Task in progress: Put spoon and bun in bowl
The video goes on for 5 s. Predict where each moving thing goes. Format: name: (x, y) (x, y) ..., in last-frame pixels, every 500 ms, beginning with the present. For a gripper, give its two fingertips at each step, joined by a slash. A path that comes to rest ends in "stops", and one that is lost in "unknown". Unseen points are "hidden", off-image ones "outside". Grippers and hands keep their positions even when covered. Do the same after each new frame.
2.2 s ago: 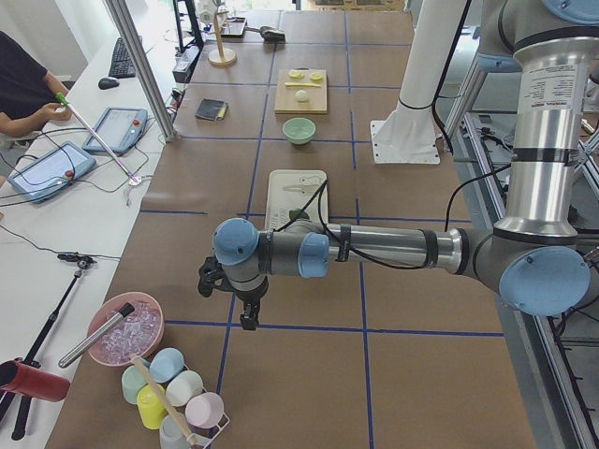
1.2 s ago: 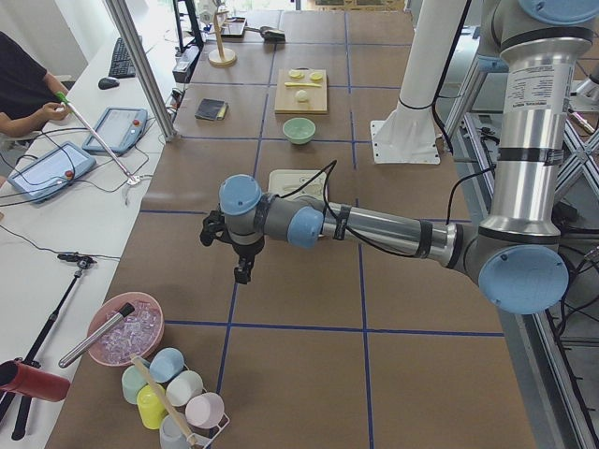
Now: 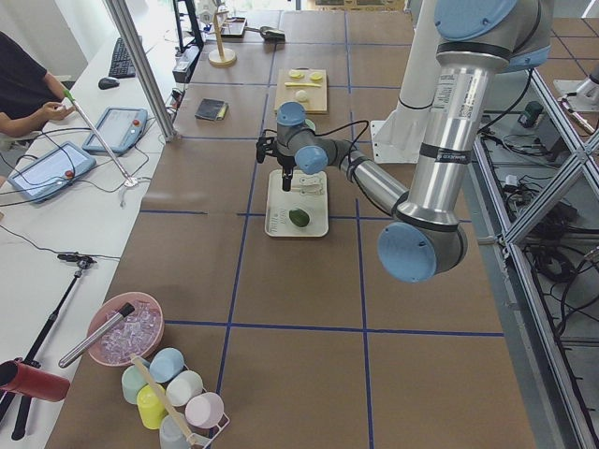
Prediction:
white spoon: (295, 188) (295, 188) (295, 188) (295, 187) (296, 186) (294, 178) (289, 154) (287, 137) (288, 132) stops
robot's left gripper: (287, 190)/(289, 170) (292, 191)/(293, 174) (296, 194)/(297, 180) (298, 194)/(299, 182) (299, 190)/(299, 186) (295, 180)/(295, 177) (288, 152)/(287, 148) (290, 138)/(289, 134) (290, 131)/(290, 127) (290, 127)/(289, 124) (289, 131)/(286, 115)
robot's right gripper: (293, 6)/(294, 1) (290, 10)/(292, 6) (289, 13)/(291, 9) (289, 14)/(291, 10) (289, 15)/(291, 10) (289, 21)/(292, 17) (286, 36)/(289, 32) (283, 52)/(287, 47) (286, 68)/(290, 61) (291, 79)/(293, 72) (296, 92)/(298, 83)

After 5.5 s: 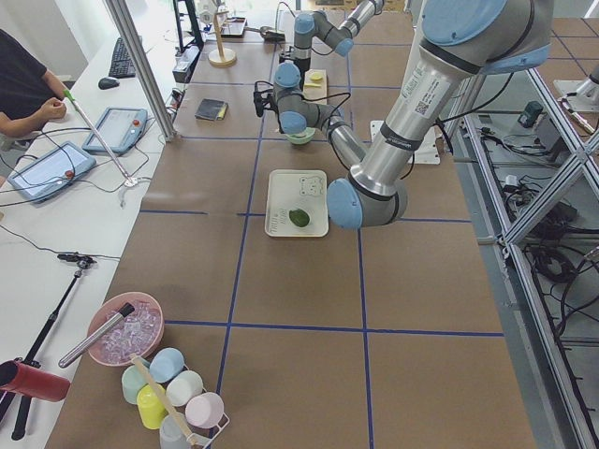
white bun: hidden hidden (301, 96) (297, 101) (294, 106) (294, 113) (296, 123) (299, 132) stops
robot's left gripper: (281, 131)/(278, 111) (271, 136)/(269, 115) (246, 167)/(249, 145) (227, 228)/(238, 206) (217, 278)/(235, 256) (209, 300)/(230, 276) (205, 314)/(228, 288) (206, 334)/(229, 306) (222, 366)/(241, 333) (237, 347)/(244, 311) (238, 320)/(243, 287)
robot's right gripper: (301, 101)/(303, 91) (303, 103)/(303, 98) (302, 100)/(303, 98) (296, 92)/(296, 91) (292, 105)/(292, 104) (296, 123)/(296, 122) (297, 128)/(297, 122) (294, 125)/(294, 116) (287, 107)/(288, 99) (277, 77)/(277, 70) (276, 54)/(274, 46)

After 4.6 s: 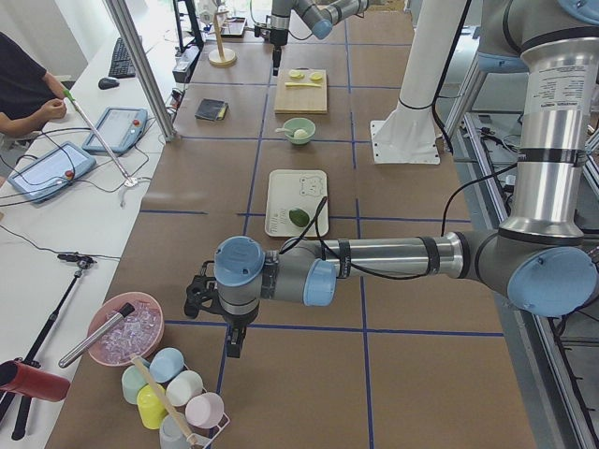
robot's left gripper: (237, 344)/(244, 308) (238, 319)/(244, 286) (239, 316)/(245, 284) (243, 320)/(249, 287) stops
robot's right gripper: (276, 74)/(276, 67) (276, 51)/(274, 43) (281, 26)/(278, 18) (289, 14)/(287, 7) (297, 12)/(296, 6) (300, 10)/(299, 4) (301, 10)/(301, 3) (299, 9)/(299, 2) stops

